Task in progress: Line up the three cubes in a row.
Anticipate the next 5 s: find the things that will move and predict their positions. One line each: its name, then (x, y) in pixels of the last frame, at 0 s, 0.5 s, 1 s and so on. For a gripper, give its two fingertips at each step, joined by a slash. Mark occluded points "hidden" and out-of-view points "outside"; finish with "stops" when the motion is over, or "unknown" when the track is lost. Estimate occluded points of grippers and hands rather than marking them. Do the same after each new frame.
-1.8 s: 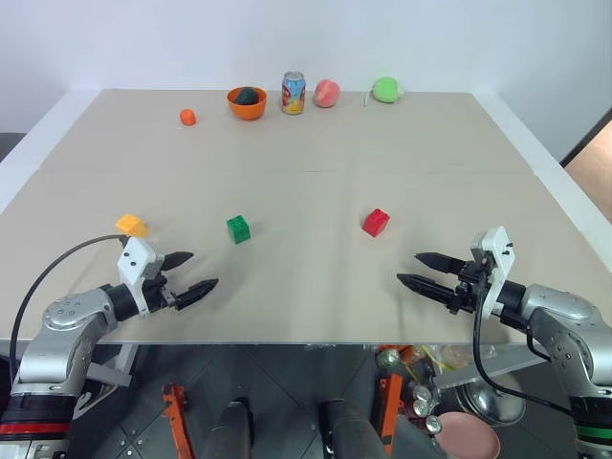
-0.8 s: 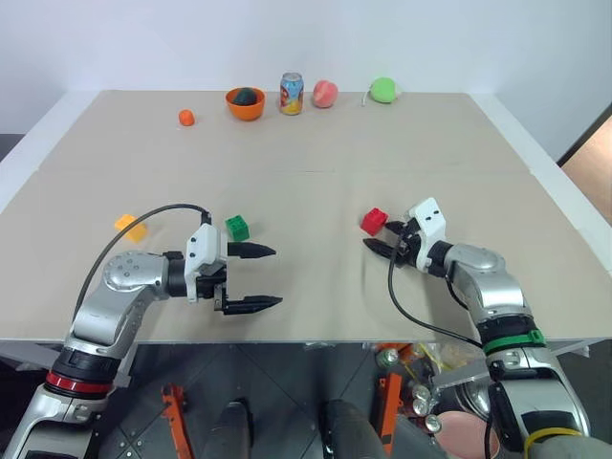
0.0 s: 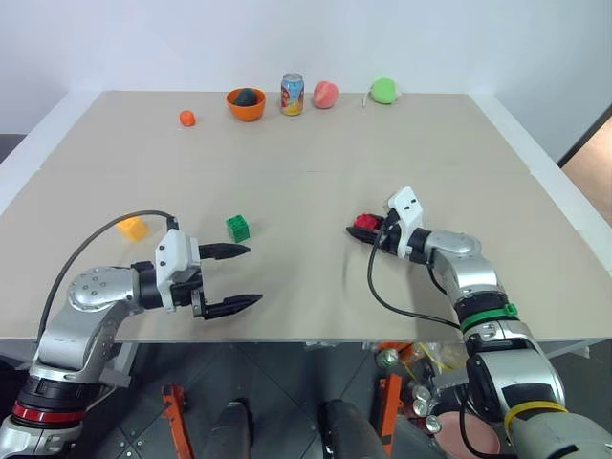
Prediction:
red cube: (366, 226) (355, 241) (343, 256) (339, 261) (337, 266) stops
left gripper: (251, 250)/(263, 296) (235, 253)/(243, 300) (220, 258)/(226, 305) (218, 262)/(225, 309) (217, 265)/(225, 313) (218, 264)/(226, 312) (209, 266)/(219, 312) (191, 256)/(214, 286) (194, 241)/(223, 260) (209, 225)/(234, 246) (221, 221)/(242, 239)
right gripper: (363, 215)/(346, 229) (343, 234)/(337, 251) (326, 251)/(328, 271) (322, 256)/(324, 275) (319, 261)/(321, 279) (323, 256)/(327, 285) (346, 232)/(351, 271) (355, 195)/(347, 232) (348, 181)/(328, 212) (351, 176)/(328, 207) (353, 174)/(330, 206)

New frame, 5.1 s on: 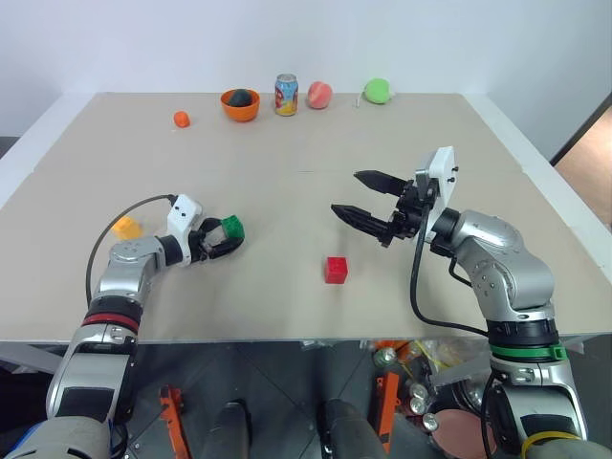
green cube: (232, 229) (235, 227) (271, 262) (276, 265) (281, 267) stops
left gripper: (223, 222)/(243, 239) (229, 226)/(244, 237) (267, 255)/(276, 275) (272, 257)/(281, 277) (278, 259)/(285, 279) (282, 261)/(289, 281) (282, 261)/(289, 281) (276, 257)/(277, 288) (222, 239)/(236, 270) (164, 257)/(195, 265) (128, 256)/(165, 254)
right gripper: (354, 174)/(331, 206) (357, 169)/(334, 203) (368, 207)/(354, 241) (374, 222)/(361, 256) (379, 237)/(368, 271) (383, 248)/(374, 282) (383, 247)/(374, 280) (380, 237)/(371, 272) (356, 201)/(344, 238) (332, 197)/(323, 236) (324, 199)/(316, 239)

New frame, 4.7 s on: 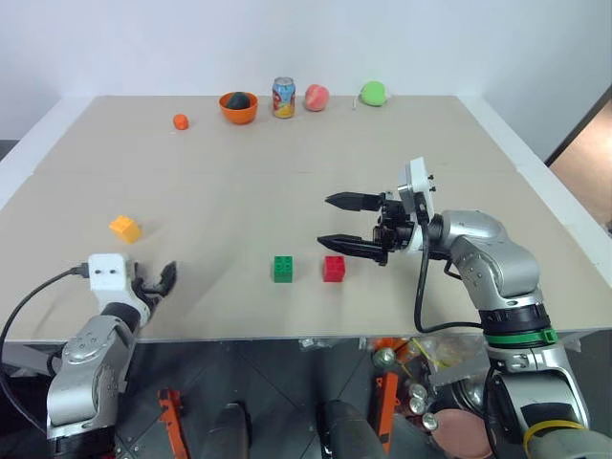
yellow cube: (128, 228) (129, 226) (129, 224) (129, 224) (130, 224) (154, 229) (226, 262) (247, 265) (235, 272) stops
left gripper: (137, 263)/(175, 261) (122, 252)/(159, 249) (108, 240)/(143, 238) (105, 231)/(142, 229) (118, 228)/(144, 224) (144, 231)/(166, 231) (222, 255)/(236, 273) (244, 254)/(255, 278) (231, 262)/(243, 284) (228, 265)/(240, 286) (232, 263)/(244, 284)
right gripper: (324, 199)/(317, 238) (324, 200)/(315, 239) (323, 201)/(314, 240) (324, 200)/(315, 239) (325, 198)/(315, 237) (333, 197)/(322, 236) (358, 197)/(345, 235) (370, 200)/(356, 238) (377, 207)/(362, 245) (378, 211)/(365, 249) (380, 212)/(367, 250)

